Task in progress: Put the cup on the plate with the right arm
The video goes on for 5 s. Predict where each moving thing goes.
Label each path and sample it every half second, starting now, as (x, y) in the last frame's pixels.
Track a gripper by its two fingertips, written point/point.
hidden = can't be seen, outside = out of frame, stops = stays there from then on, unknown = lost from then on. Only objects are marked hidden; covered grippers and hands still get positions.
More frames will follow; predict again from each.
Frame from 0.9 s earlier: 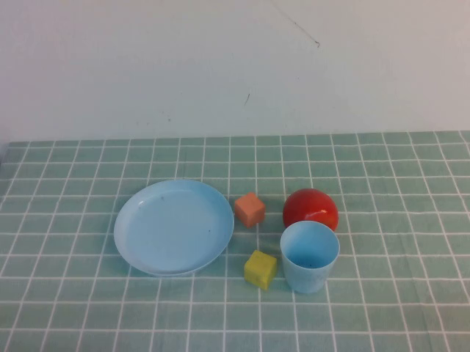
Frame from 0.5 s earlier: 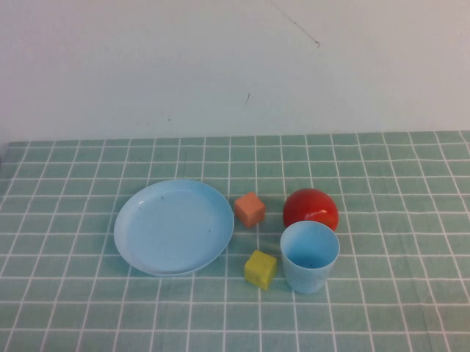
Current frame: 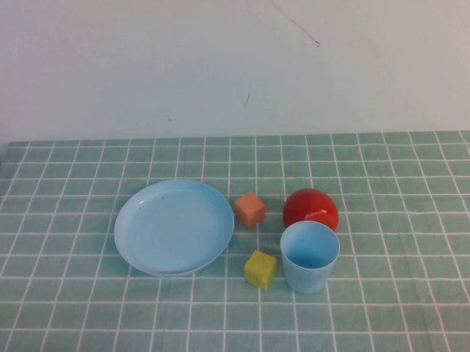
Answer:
light blue cup: (309, 256) (309, 256) (309, 256) (309, 256) (309, 256) (309, 256) (309, 256) (306, 233) (296, 195) (224, 167) (203, 194)
red apple: (311, 215) (311, 215) (311, 215) (311, 215) (311, 215) (311, 215) (311, 215) (312, 214) (316, 212) (325, 213) (313, 215)
robot's right gripper: outside outside outside outside (425, 260)/(425, 260) (355, 210)/(367, 203) (333, 235)/(345, 227) (328, 248)/(338, 242) (314, 178)/(315, 177) (235, 152)/(236, 151) (216, 195)/(217, 194)

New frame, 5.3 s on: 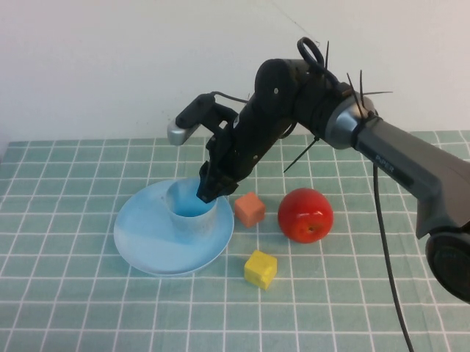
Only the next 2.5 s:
red apple: (305, 216) (315, 214) (307, 215) stops
robot's right gripper: (204, 196)/(211, 187) (225, 119)/(225, 119) (303, 24)/(303, 24) outside outside outside

